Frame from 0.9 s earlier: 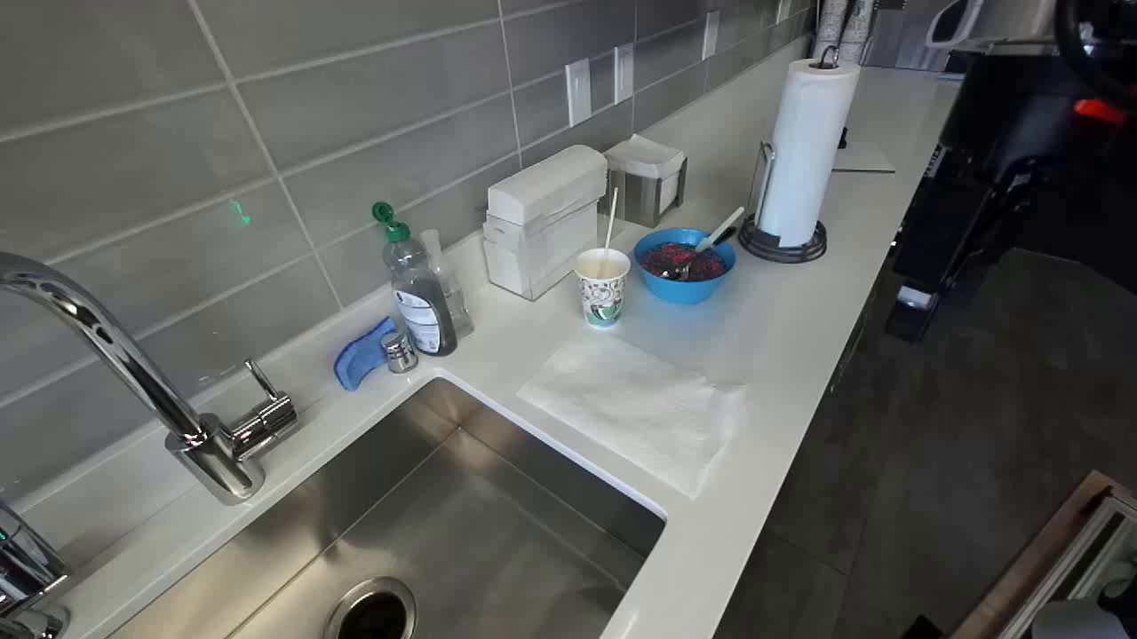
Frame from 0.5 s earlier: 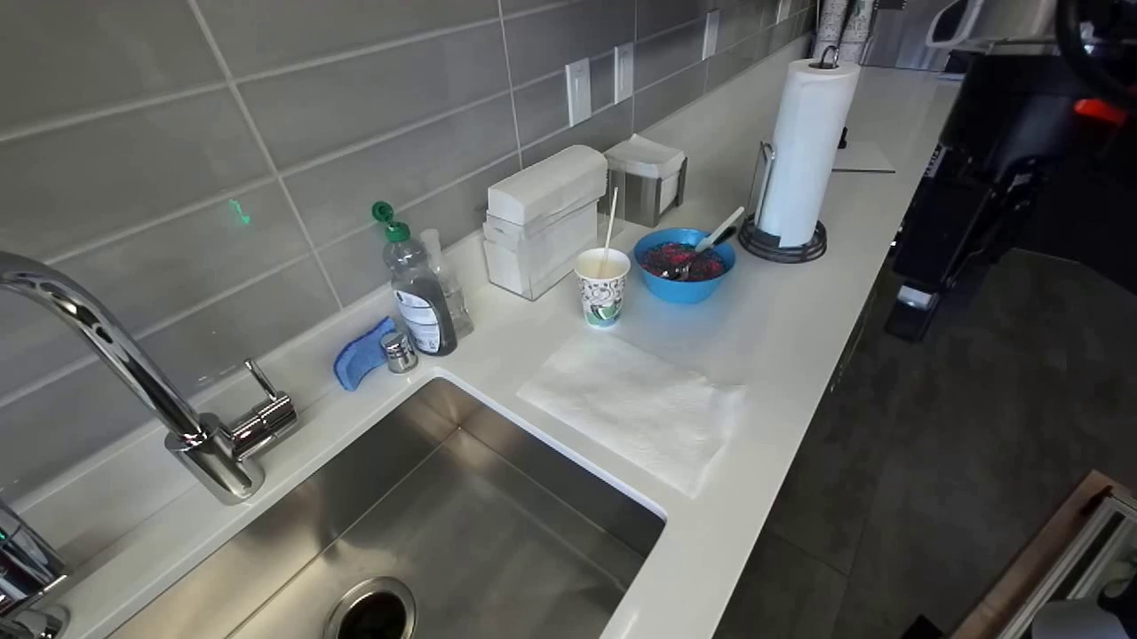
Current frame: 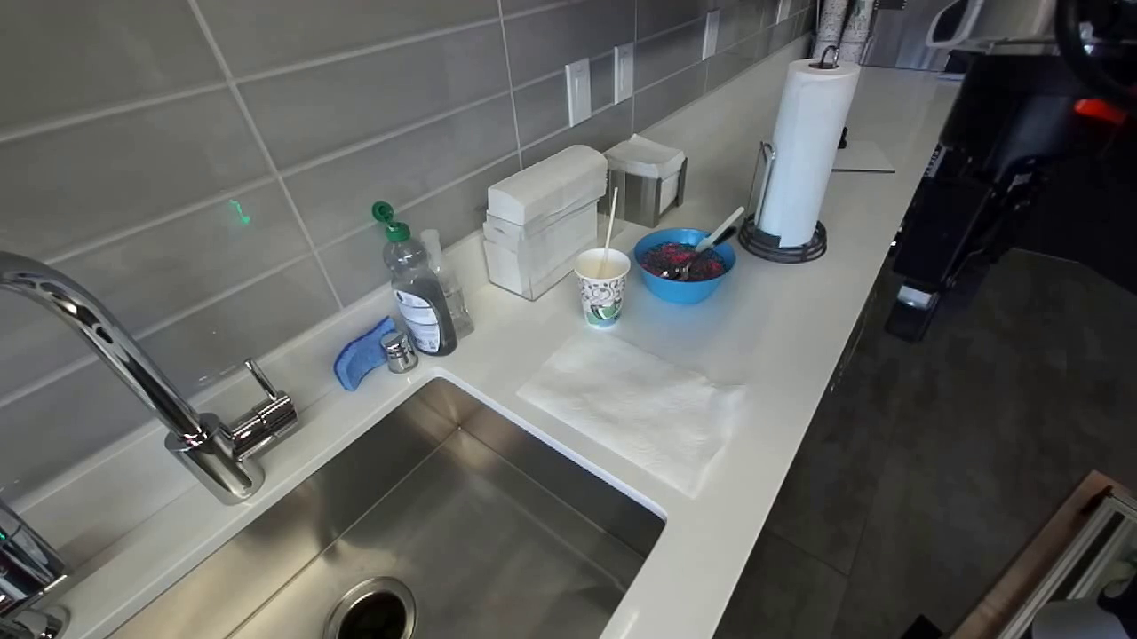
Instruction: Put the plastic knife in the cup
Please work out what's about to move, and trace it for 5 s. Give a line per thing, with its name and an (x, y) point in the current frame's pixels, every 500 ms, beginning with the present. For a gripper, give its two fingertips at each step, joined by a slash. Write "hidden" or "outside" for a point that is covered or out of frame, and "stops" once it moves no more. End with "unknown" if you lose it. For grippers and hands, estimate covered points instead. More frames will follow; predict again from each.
gripper: (942, 302)/(899, 330) (890, 219)/(839, 239) (848, 181)/(796, 187) (815, 187)/(776, 202) (810, 184)/(774, 201) (783, 189)/(753, 207) (755, 201)/(730, 215) (741, 204)/(722, 214) (737, 213)/(722, 221) (729, 221)/(727, 222) (727, 215)/(726, 215)

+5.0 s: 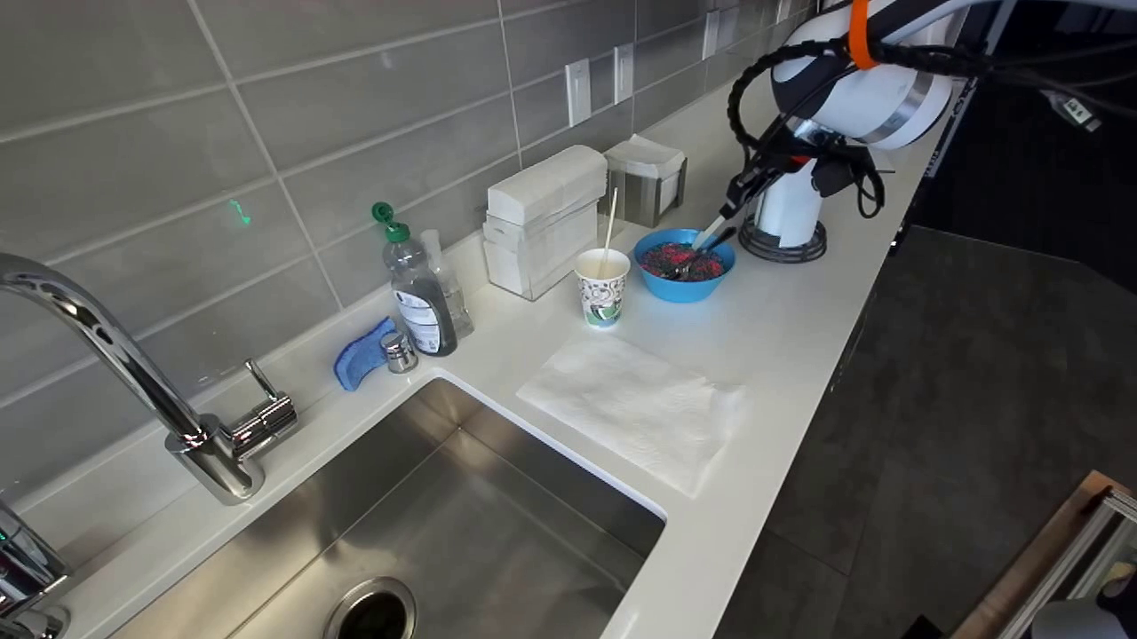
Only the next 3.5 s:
white plastic knife: (709, 234) (713, 204) (700, 209) (665, 215) (630, 221) (615, 247) (611, 273) (613, 282)
gripper: (727, 215)/(726, 215) (732, 186)/(730, 186) (719, 189)/(717, 190) (684, 203)/(682, 204) (651, 205)/(648, 205) (633, 228)/(631, 228) (641, 250)/(625, 251) (689, 202)/(642, 204)

